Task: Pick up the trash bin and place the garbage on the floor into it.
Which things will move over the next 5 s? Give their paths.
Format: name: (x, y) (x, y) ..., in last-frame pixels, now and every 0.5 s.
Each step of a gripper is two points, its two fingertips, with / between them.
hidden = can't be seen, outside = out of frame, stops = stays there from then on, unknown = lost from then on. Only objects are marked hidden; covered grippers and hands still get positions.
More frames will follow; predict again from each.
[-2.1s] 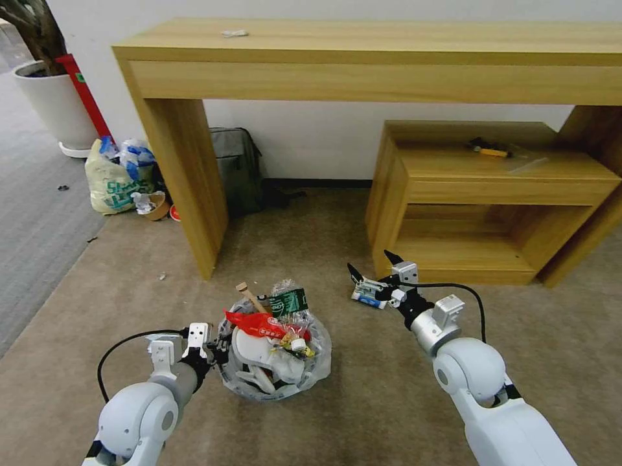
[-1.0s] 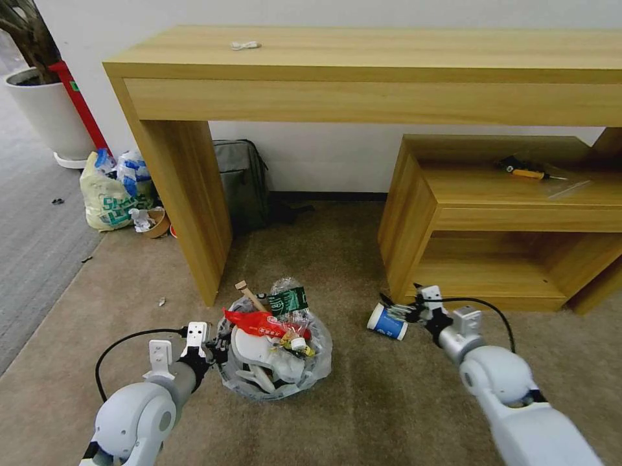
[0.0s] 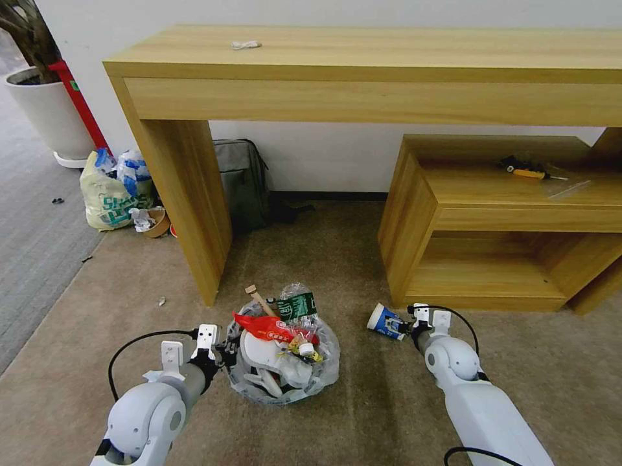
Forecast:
robot's right gripper: (419, 320)/(387, 316) (411, 321)/(379, 317) (408, 324)/(376, 318) (400, 324)/(382, 321) (393, 321)/(393, 321) (384, 306)/(373, 304) (392, 314)/(363, 309) (398, 319)/(367, 312) (397, 320)/(374, 314) (391, 319)/(384, 317) (391, 314)/(391, 314)

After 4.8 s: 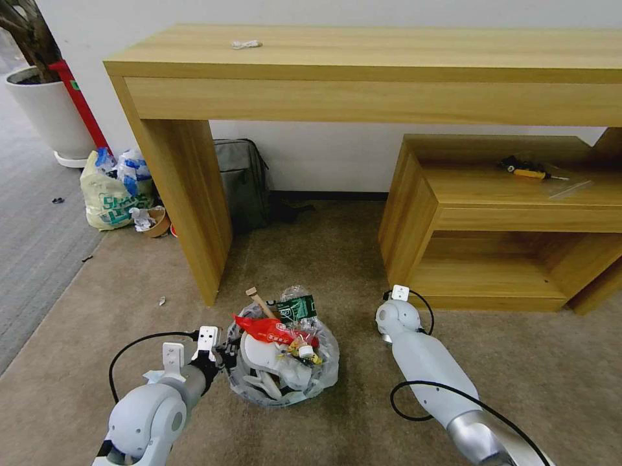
blue and white paper cup: hidden hidden (395, 274) (377, 226) (323, 236) (304, 283) (300, 312) (299, 328) (294, 344) (290, 349) (290, 349)
robot's right gripper: (390, 317)/(389, 317) (394, 312)/(393, 312) (407, 289)/(407, 289) (405, 227)/(405, 227) (345, 232)/(345, 232) (327, 296)/(327, 296) (327, 314)/(327, 314) (325, 323)/(324, 322) (336, 320)/(320, 314) (372, 291)/(339, 291) (420, 276)/(378, 278)

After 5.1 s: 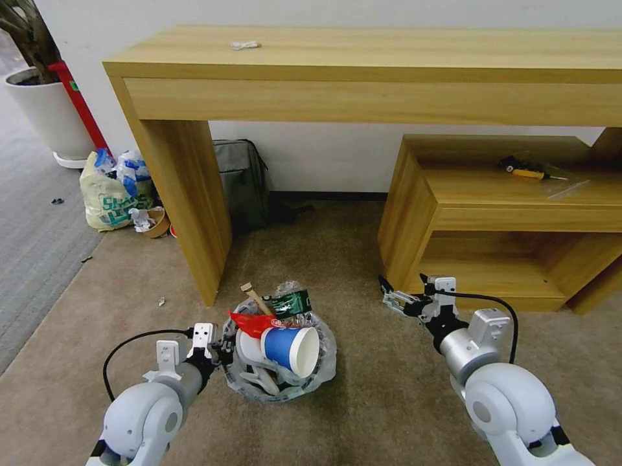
crushed red can: hidden hidden (323, 344) (355, 344) (353, 344) (352, 344) (352, 344) (352, 344) (352, 344) (359, 330) (370, 306)
light blue tissue: (161, 382) (167, 382) (219, 382) hidden hidden (254, 382) stops
robot's right gripper: (422, 276)/(380, 277) (419, 274)/(377, 276) (420, 275)/(378, 277) (423, 277)/(381, 277) (436, 325)/(400, 312) (412, 342)/(381, 327) (394, 342)/(364, 330) (375, 346)/(347, 330) (369, 353)/(344, 335) (364, 347)/(353, 339) (375, 336)/(371, 334)

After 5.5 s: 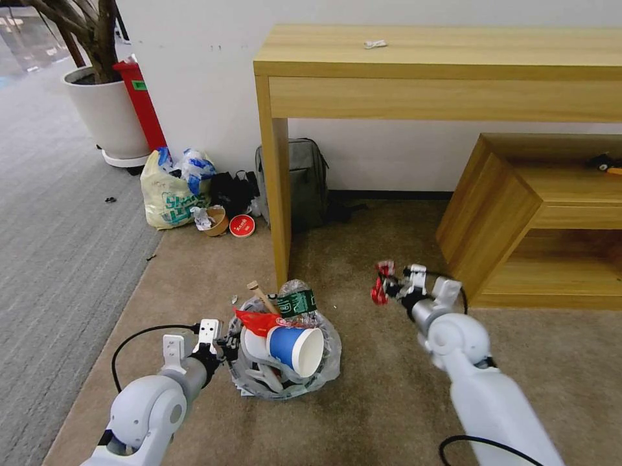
crushed red can: (382, 282) (350, 261) (328, 275) (306, 283) (293, 303) (289, 310) (286, 317) (284, 317) (282, 317) stops
robot's right gripper: (386, 276)/(382, 275) (355, 249)/(351, 250) (322, 268)/(318, 270) (305, 276)/(301, 280) (290, 298)/(288, 304) (286, 302)/(284, 316) (296, 274)/(285, 311) (331, 245)/(304, 279) (369, 259)/(332, 284) stops

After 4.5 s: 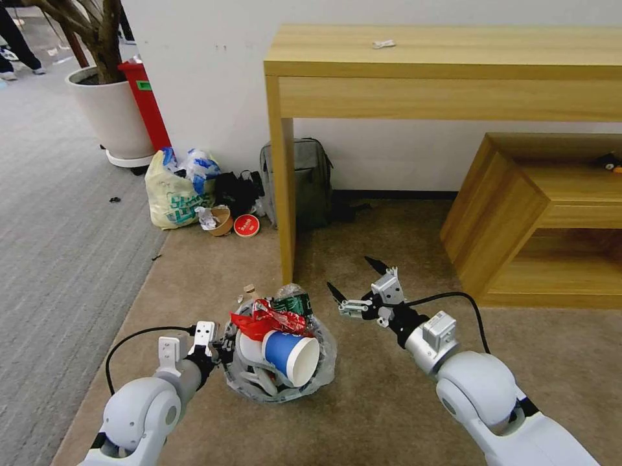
trash bin with plastic liner: (280, 350) (279, 350) (277, 349) (277, 348) (263, 337) (235, 321) stops
blue and white paper cup: (291, 356) (290, 355) (289, 355) (289, 354) (275, 343) (248, 324) stops
crushed red can: (280, 317) (279, 316) (277, 315) (277, 315) (264, 306) (234, 291) (227, 289) (229, 289) stops
light blue tissue: hidden hidden (301, 382) (314, 382) (323, 381) stops
robot's left gripper: (238, 336)/(238, 336) (239, 336)/(239, 336) (236, 335)/(236, 335) (235, 334)/(235, 335) (221, 328)/(221, 328) (192, 316)/(192, 316) stops
robot's right gripper: (367, 259)/(329, 285) (369, 258)/(331, 283) (368, 258)/(331, 284) (368, 258)/(330, 283) (373, 257)/(336, 282) (384, 292)/(358, 324) (385, 338)/(379, 375) (362, 351)/(357, 385) (327, 346)/(320, 376) (324, 355)/(316, 384) (325, 365)/(317, 391)

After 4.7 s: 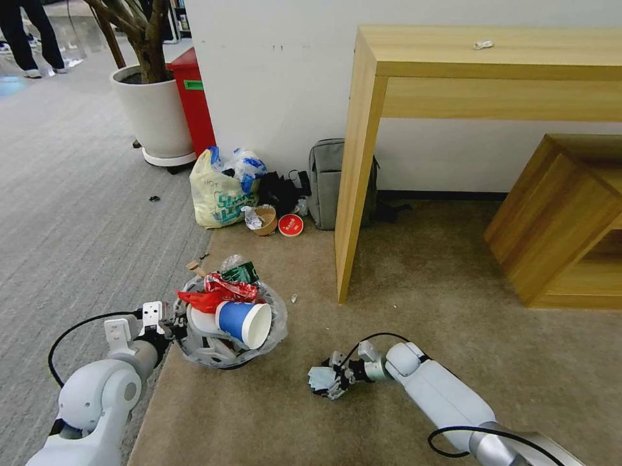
trash bin with plastic liner: (231, 319) (233, 320) (235, 322) (237, 323) (245, 327) (259, 334) (271, 335) (272, 333) (273, 334) (270, 336) (264, 340)
blue and white paper cup: (244, 323) (246, 324) (248, 325) (251, 327) (258, 331) (272, 342) (286, 345) (287, 343) (287, 344) (284, 346) (279, 351)
crushed red can: (231, 288) (233, 289) (236, 290) (238, 292) (246, 296) (264, 306) (280, 310) (281, 307) (281, 308) (279, 310) (272, 313)
light blue tissue: (324, 380) (324, 376) (326, 372) (334, 358) (338, 299) (313, 249) (270, 282) (273, 301) (265, 312) (259, 314) (253, 319)
robot's left gripper: (188, 314)/(188, 314) (190, 315)/(190, 315) (192, 316)/(192, 316) (196, 317)/(196, 317) (203, 320)/(204, 320) (219, 324)/(219, 324) (233, 322)/(233, 322) (233, 320)/(233, 320) (233, 321)/(234, 321) (230, 323)/(230, 323) (219, 329)/(219, 329)
robot's right gripper: (324, 363)/(316, 391) (324, 365)/(317, 389) (323, 371)/(320, 380) (329, 356)/(329, 357) (340, 284)/(340, 284) (308, 232)/(308, 232) (260, 284)/(260, 284) (267, 294)/(264, 305) (279, 277)/(267, 314) (297, 253)/(277, 294) (336, 224)/(303, 256)

